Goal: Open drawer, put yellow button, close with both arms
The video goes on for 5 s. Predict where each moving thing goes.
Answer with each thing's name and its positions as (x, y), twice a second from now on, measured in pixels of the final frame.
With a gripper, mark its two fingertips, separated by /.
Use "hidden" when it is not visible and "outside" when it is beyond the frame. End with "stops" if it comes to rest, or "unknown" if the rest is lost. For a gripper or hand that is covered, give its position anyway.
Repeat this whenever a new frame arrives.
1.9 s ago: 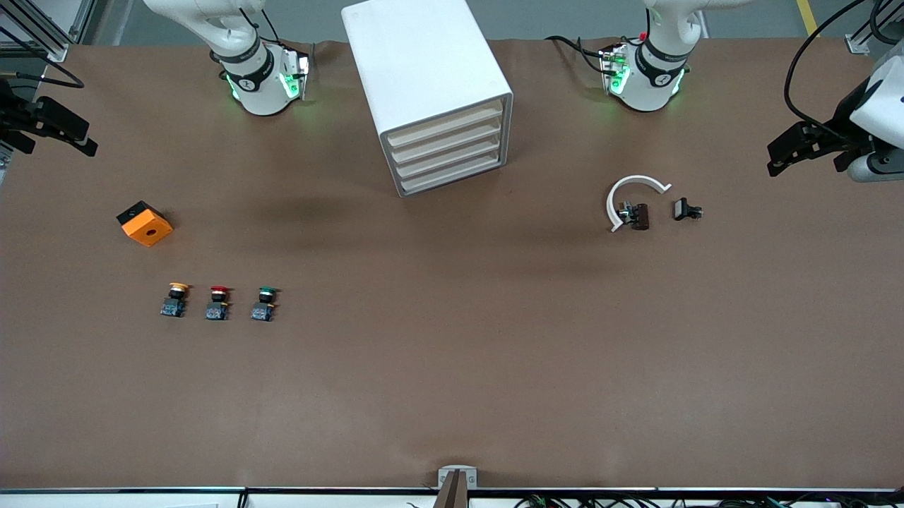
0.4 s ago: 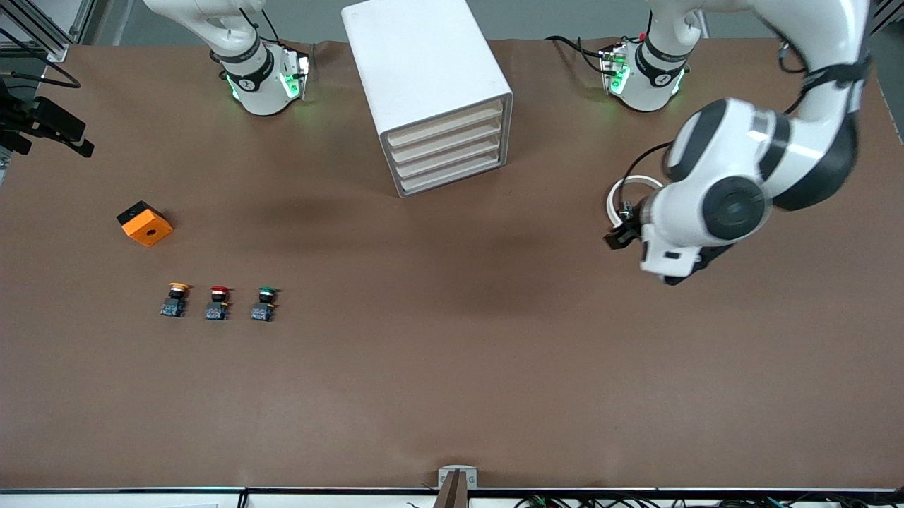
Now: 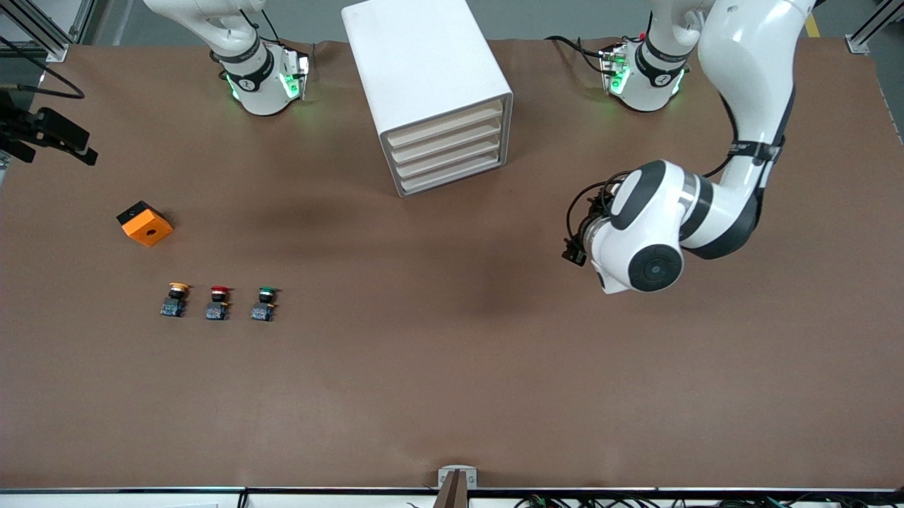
yellow push button: (175, 299) (175, 299) (175, 299) (175, 299) (175, 299) (175, 299) (185, 294) (206, 283) (274, 244) (388, 184) (440, 155)
white cabinet drawer: (436, 92) (436, 92) (436, 92) (436, 92) (436, 92) (436, 92) (442, 107) (453, 137) (458, 151) stops
robot's left gripper: (568, 236)/(588, 199) (513, 206)/(521, 168) (486, 175)/(487, 140) (474, 154)/(471, 126) (460, 141)/(457, 116) (452, 126)/(451, 114) (458, 132)/(457, 129) (483, 180)/(481, 175) (500, 216)/(494, 189) (566, 259)/(561, 219) (596, 266)/(607, 222)
robot's right gripper: (36, 159)/(94, 162) (70, 213)/(121, 217) (86, 261)/(132, 267) (129, 289)/(168, 295) (148, 303)/(184, 307) (157, 302)/(189, 306) (168, 305)/(184, 307) (176, 296)/(192, 301) (264, 246)/(281, 255) (381, 184)/(397, 195) (426, 155)/(442, 167)

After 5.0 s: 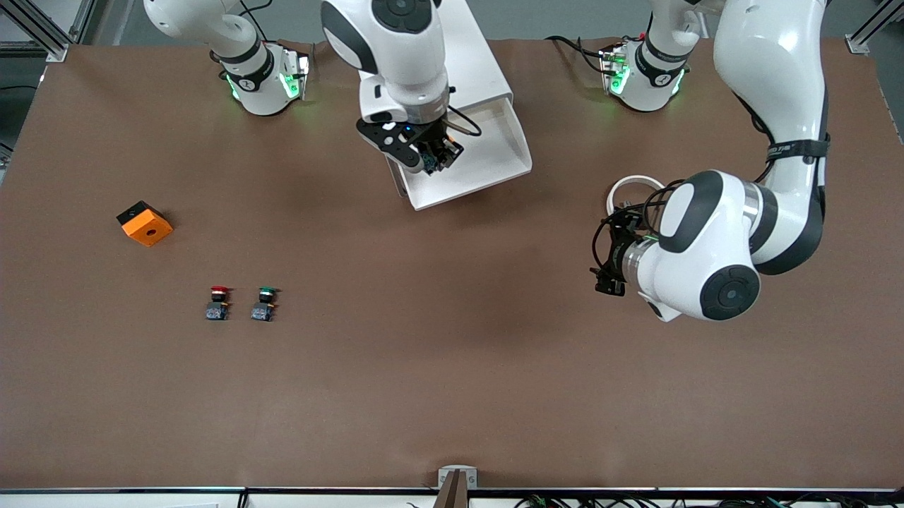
yellow push button: (439, 155) (470, 158) (482, 161) (478, 162) (474, 161) (471, 154) (463, 138) (453, 119) stops
white cabinet drawer: (458, 151) (458, 151) (458, 151) (458, 151) (457, 149) (454, 143) (447, 125) (439, 100) (437, 92) stops
robot's left gripper: (596, 266)/(606, 221) (596, 251)/(629, 217) (564, 240)/(601, 214) (538, 221)/(575, 201) (525, 212)/(562, 194) (495, 197)/(531, 179) (475, 171)/(510, 154) (460, 149)/(494, 131) (456, 144)/(489, 123) (480, 179)/(513, 158) (565, 247)/(597, 217)
robot's right gripper: (425, 156)/(441, 167) (456, 158)/(470, 170) (468, 161)/(482, 172) (459, 152)/(480, 172) (433, 145)/(470, 169) (318, 174)/(370, 188) (160, 193)/(218, 195) (76, 198)/(133, 202) (80, 196)/(135, 199) (62, 196)/(117, 198) (39, 192)/(95, 195)

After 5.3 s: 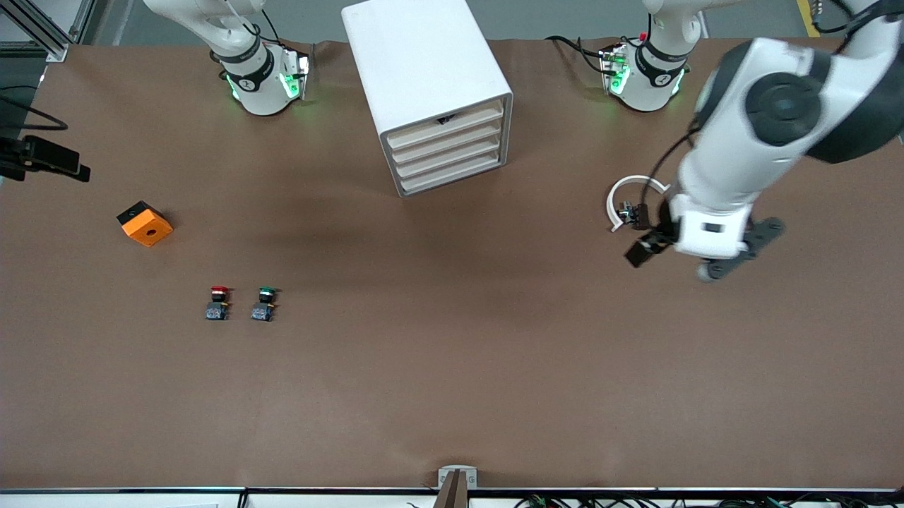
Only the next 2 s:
robot's left gripper: (640, 261)/(680, 232) (748, 251)/(800, 229) (805, 207)/(869, 191) (792, 170)/(854, 163) (774, 150)/(835, 146)
robot's right gripper: (27, 174)/(86, 175) (9, 151)/(71, 151) (29, 140)/(87, 140) (33, 128)/(90, 129) (33, 131)/(90, 131)

